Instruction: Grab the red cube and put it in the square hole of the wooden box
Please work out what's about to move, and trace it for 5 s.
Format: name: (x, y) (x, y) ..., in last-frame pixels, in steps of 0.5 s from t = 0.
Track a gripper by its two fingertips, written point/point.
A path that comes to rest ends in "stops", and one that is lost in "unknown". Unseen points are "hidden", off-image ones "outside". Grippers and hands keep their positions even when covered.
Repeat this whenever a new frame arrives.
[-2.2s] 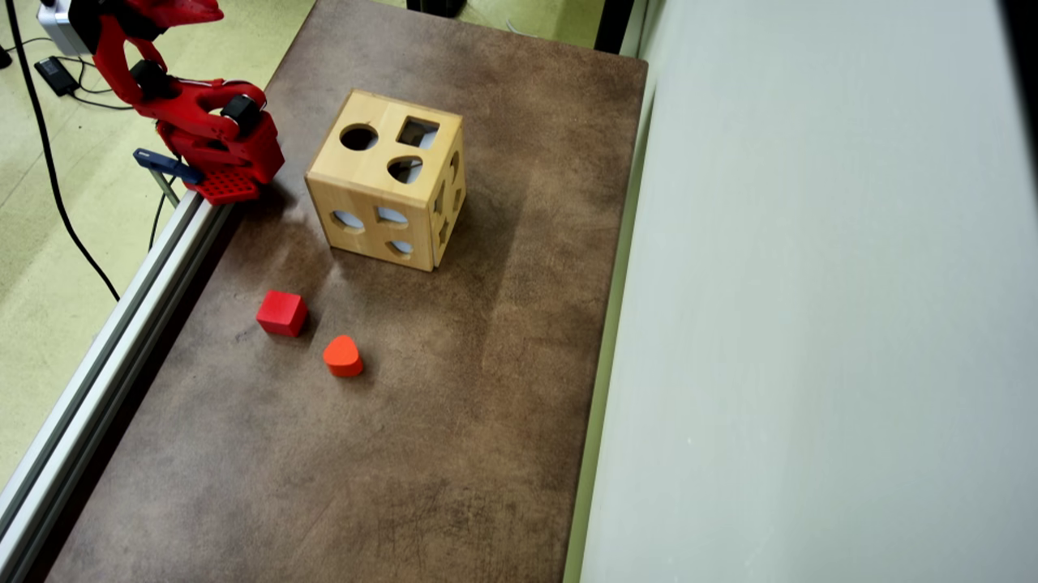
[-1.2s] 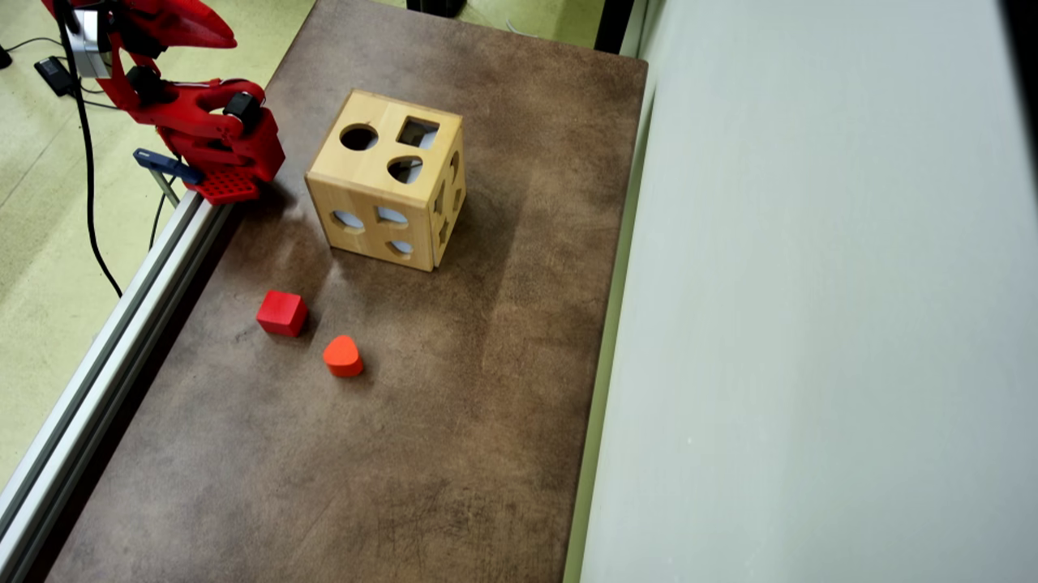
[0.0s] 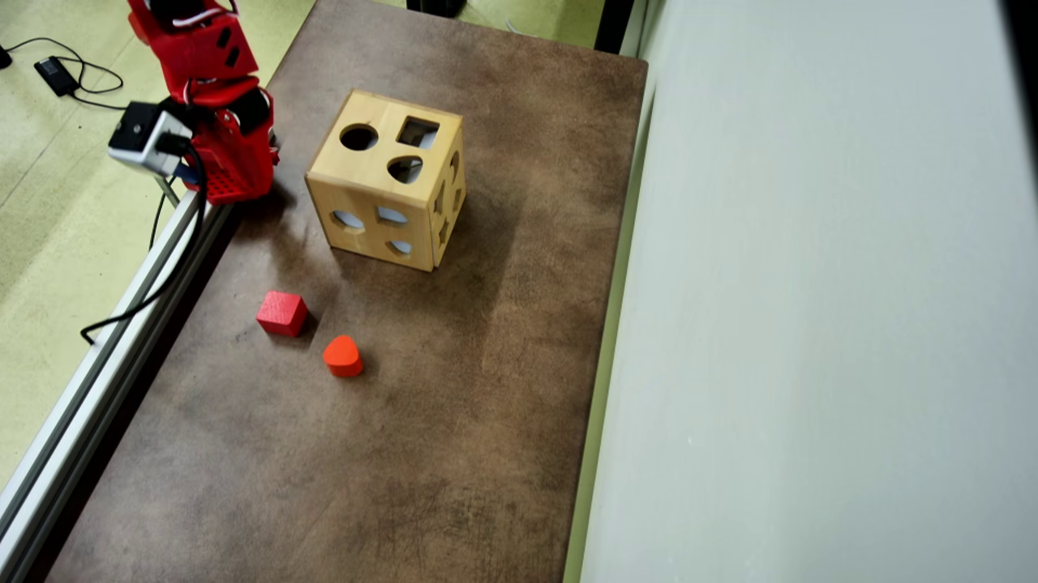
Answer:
gripper: (278, 192)/(276, 193) (246, 262)/(246, 263) (269, 295)/(269, 297) (276, 281)/(275, 282) (260, 286)/(237, 315) (262, 284)/(235, 319) (276, 276)/(256, 313) (275, 276)/(255, 312) (280, 290)/(259, 327) (277, 291)/(256, 327) (280, 303)/(259, 338)

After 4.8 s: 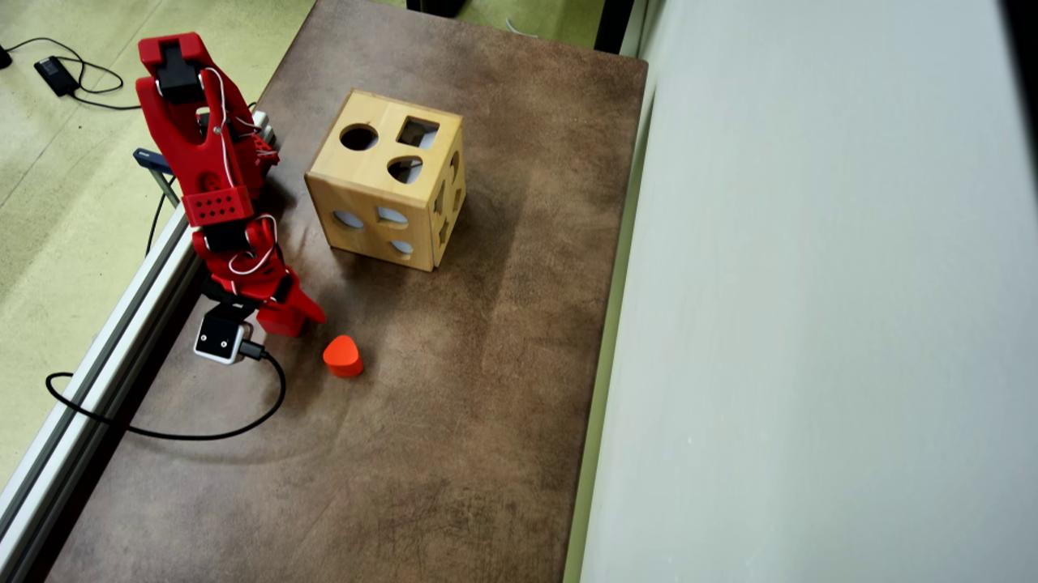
red cube: (282, 314) (281, 314) (271, 301) (238, 237) (237, 199) (306, 158) (354, 145) (382, 136) (397, 130) (405, 126) (406, 125)
gripper: (279, 302)/(257, 338) (281, 302)/(269, 323) (275, 294)/(262, 315) (249, 228)/(233, 247) (248, 210)/(222, 224) (332, 170)/(313, 188) (359, 155)/(345, 174) (399, 131)/(384, 149) (400, 123)/(387, 141) (401, 126)/(387, 143) (406, 116)/(394, 134)

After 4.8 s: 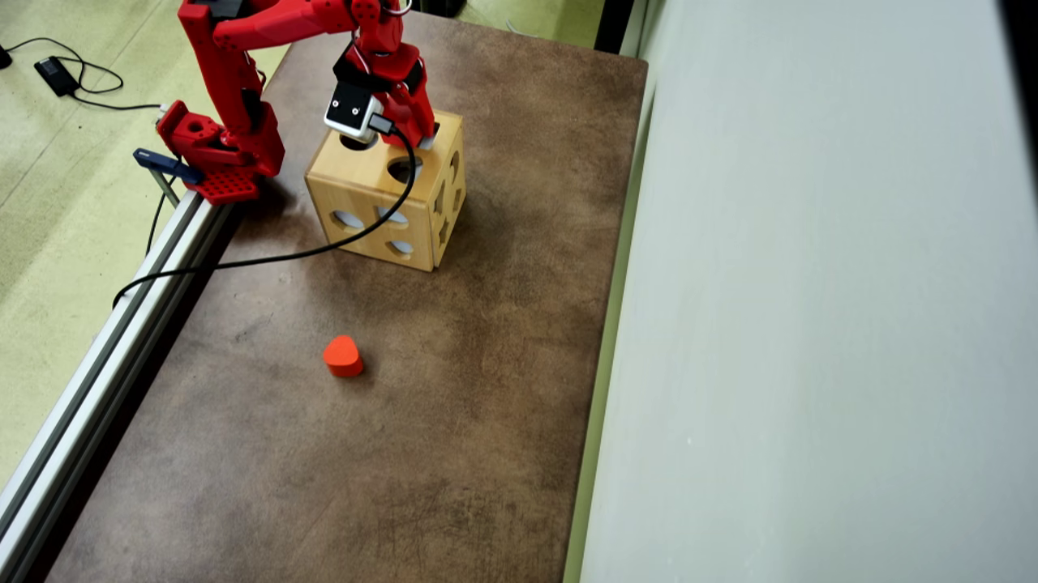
gripper: (401, 126)/(387, 143) (410, 113)/(397, 130) (410, 113)/(397, 130) (410, 113)/(397, 130) (409, 120)/(398, 138) (409, 121)/(398, 138) (405, 115)/(394, 135) (406, 117)/(394, 137) (405, 127)/(393, 147) (410, 122)/(398, 142) (418, 111)/(409, 132)

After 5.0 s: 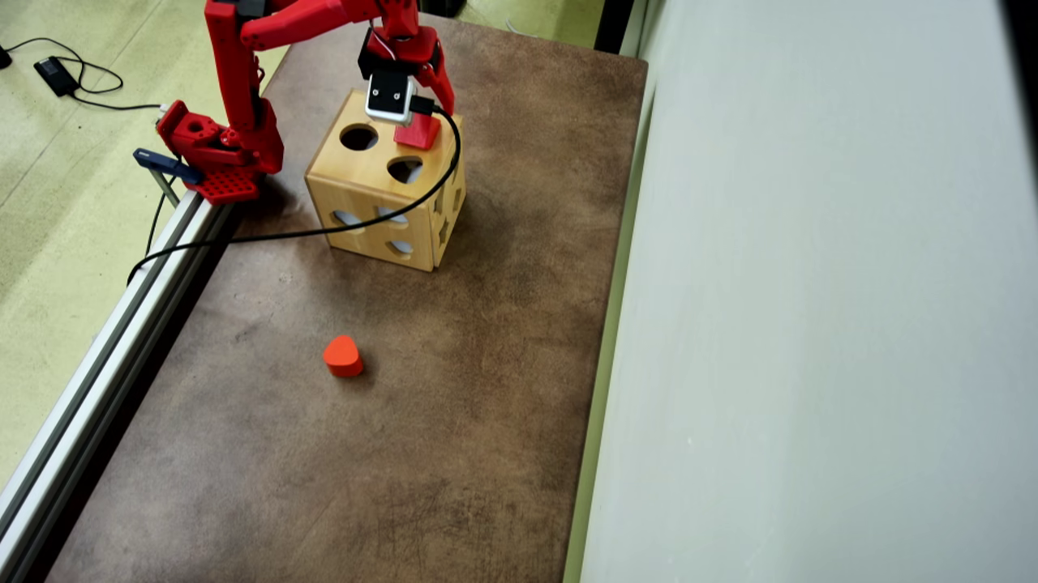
gripper: (418, 111)/(409, 132) (415, 116)/(405, 136) (411, 112)/(401, 132) (310, 15)/(304, 41) (263, 39)/(263, 40) (255, 65)/(254, 65) stops

